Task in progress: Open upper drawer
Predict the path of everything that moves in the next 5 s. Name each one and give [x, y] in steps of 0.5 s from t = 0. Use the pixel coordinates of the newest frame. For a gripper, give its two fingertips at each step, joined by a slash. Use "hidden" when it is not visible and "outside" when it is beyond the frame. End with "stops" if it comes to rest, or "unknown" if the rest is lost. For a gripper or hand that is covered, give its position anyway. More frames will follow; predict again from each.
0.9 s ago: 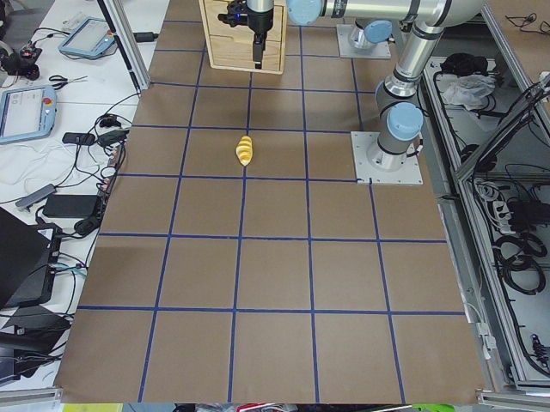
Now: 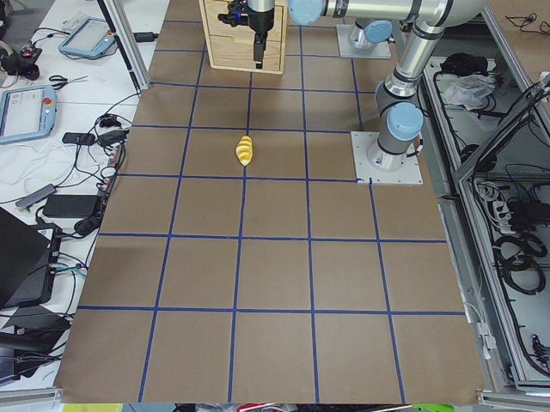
black robot gripper: [259, 69]/[259, 65] [259, 69]/[259, 65] [259, 68]/[259, 64] [258, 60]/[258, 56] [253, 53]/[253, 50] [249, 47]/[249, 44] [246, 43]/[246, 40] [246, 44]/[246, 41] [247, 45]/[247, 42] stops

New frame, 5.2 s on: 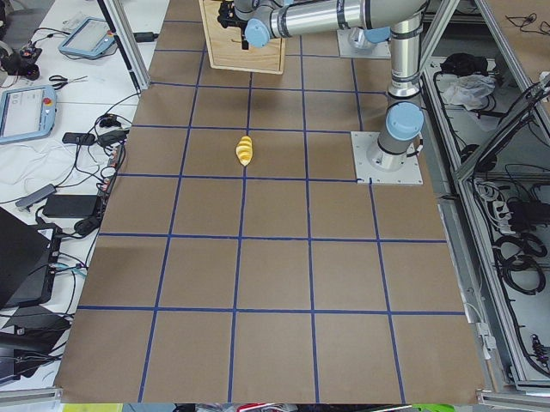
wooden drawer with black handle: [244, 11] [243, 14] [243, 18] [241, 24] [240, 32] [239, 39] stops
black robot gripper: [245, 50]/[245, 46] [242, 53]/[243, 50] [240, 57]/[241, 53] [240, 64]/[240, 61] [242, 74]/[240, 70] [244, 81]/[240, 78] [247, 78]/[243, 75] [249, 75]/[246, 72] [256, 66]/[254, 62] [263, 57]/[263, 52] [260, 57]/[261, 52]

